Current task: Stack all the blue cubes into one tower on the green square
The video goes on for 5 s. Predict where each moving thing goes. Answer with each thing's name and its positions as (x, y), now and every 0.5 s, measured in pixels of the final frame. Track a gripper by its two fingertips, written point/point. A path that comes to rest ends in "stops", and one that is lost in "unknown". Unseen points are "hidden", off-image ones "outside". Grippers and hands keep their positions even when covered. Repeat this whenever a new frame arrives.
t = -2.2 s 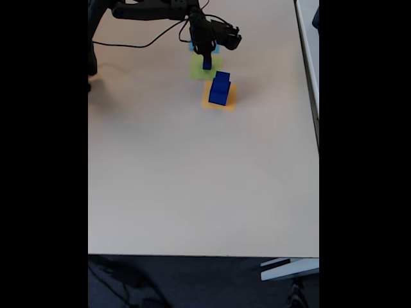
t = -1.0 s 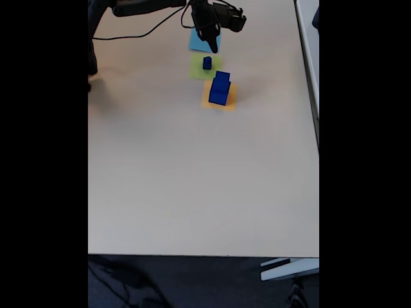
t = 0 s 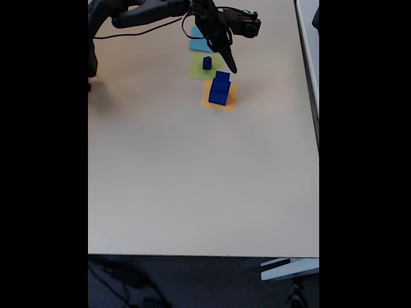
gripper: (231, 54)/(236, 72) (225, 70)/(228, 88) (223, 77)/(227, 95) (225, 76)/(230, 93) (236, 67)/(243, 88) (237, 58)/(229, 87) (228, 60)/(218, 89) (226, 63)/(218, 91) (223, 68)/(215, 96) (222, 72)/(216, 94) (222, 73)/(218, 89)

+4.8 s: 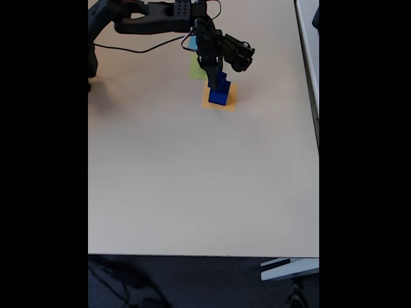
medium blue cube: (217, 81) (219, 76) (220, 77) (219, 49) (212, 24) (209, 29) (208, 32) stops
gripper: (222, 72)/(217, 90) (222, 74)/(219, 84) (222, 76)/(220, 85) (223, 46)/(223, 55) (215, 22)/(215, 30) (210, 29)/(210, 37) (209, 29)/(208, 37) (209, 34)/(208, 42) stops

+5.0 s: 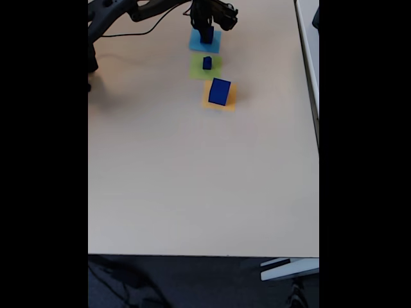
gripper: (210, 33)/(209, 42) (210, 33)/(209, 45) (214, 26)/(214, 38) (219, 22)/(219, 41) (223, 35)/(223, 52) (221, 43)/(222, 52) (216, 53)/(218, 62) (214, 53)/(215, 62) stops

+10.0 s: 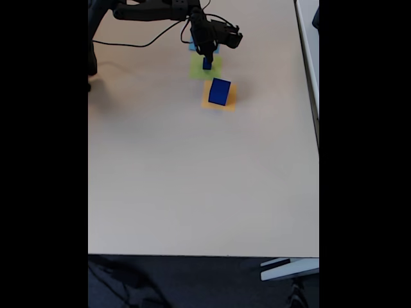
tiny blue cube: (207, 59) (209, 56) (210, 52) (209, 46) (210, 50) (214, 63) (220, 69) (219, 76) (219, 80) (219, 83) (219, 85)
gripper: (211, 58)/(212, 60) (212, 55)/(213, 56) (214, 50)/(214, 52) (213, 44)/(214, 45) (215, 47)/(215, 49) (218, 61)/(218, 63) (225, 68)/(225, 69) (224, 74)/(224, 76) (224, 79)/(224, 80) (223, 82)/(223, 83) (223, 82)/(223, 86)

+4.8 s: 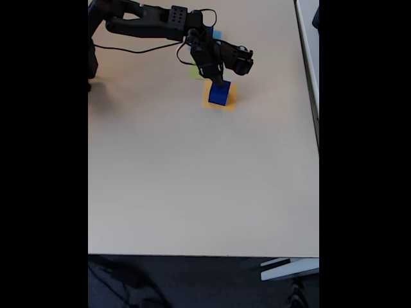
small blue cube: hidden hidden hidden (207, 64) (207, 64) (207, 64) (207, 62) (208, 60) (210, 56) (208, 42) (206, 28)
gripper: (223, 82)/(223, 84) (223, 82)/(223, 90) (222, 53)/(223, 64) (205, 48)/(205, 61) (205, 55)/(206, 67) (208, 56)/(209, 68) (207, 58)/(208, 68) (208, 60)/(209, 64) (212, 51)/(212, 56) (205, 35)/(205, 39) (208, 26)/(207, 31)

